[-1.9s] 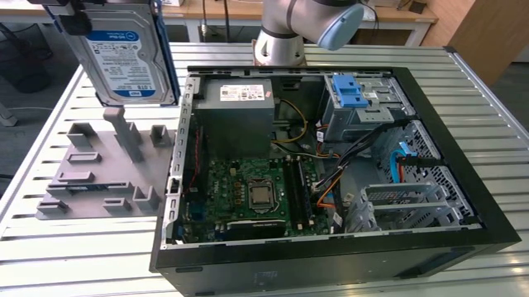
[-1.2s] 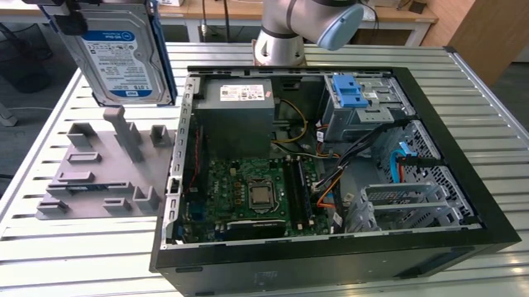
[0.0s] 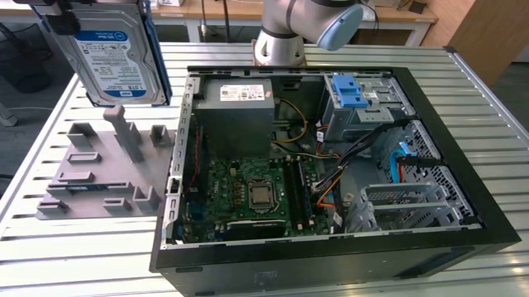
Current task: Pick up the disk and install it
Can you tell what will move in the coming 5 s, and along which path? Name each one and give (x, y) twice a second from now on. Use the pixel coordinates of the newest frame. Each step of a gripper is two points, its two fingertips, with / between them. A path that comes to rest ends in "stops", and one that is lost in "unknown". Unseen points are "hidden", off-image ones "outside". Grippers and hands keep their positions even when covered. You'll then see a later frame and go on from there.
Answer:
hard disk in blue caddy: (114, 54) (111, 54) (109, 54) (106, 54) (103, 54) (100, 54) (98, 54) (95, 54) (93, 54) (90, 54) (87, 54)
gripper: (79, 25)/(71, 37) (76, 25)/(67, 37) (73, 25)/(64, 37) (70, 25)/(61, 37) (67, 25)/(58, 37) (64, 25)/(55, 37) (61, 25)/(52, 37) (59, 25)/(49, 37) (56, 25)/(46, 37) (53, 25)/(43, 37) (50, 25)/(40, 37)

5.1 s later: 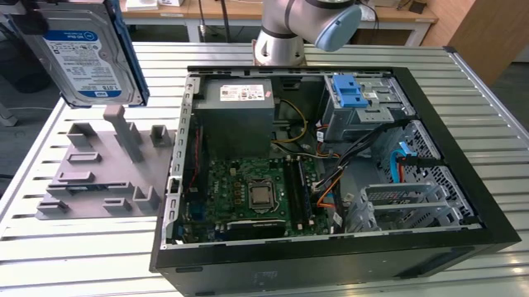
gripper: (49, 25)/(39, 37) (51, 25)/(41, 37) (51, 25)/(41, 37) (52, 25)/(42, 37) (54, 25)/(44, 37) (56, 25)/(46, 37) (57, 25)/(47, 37) stops

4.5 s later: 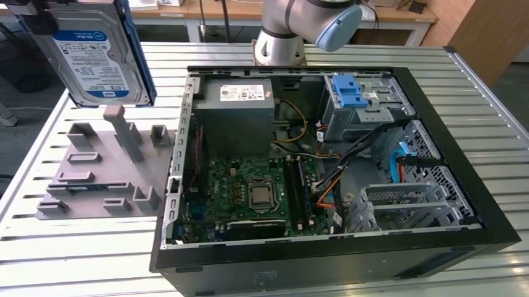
hard disk in blue caddy: (95, 54) (97, 54) (98, 54) (99, 54) (101, 54) (102, 54) (103, 54) stops
gripper: (60, 25)/(50, 37) (61, 25)/(51, 37) (62, 25)/(53, 37) (63, 25)/(54, 37) (65, 25)/(56, 37) (66, 25)/(57, 37) (67, 25)/(58, 37) (69, 25)/(60, 37) stops

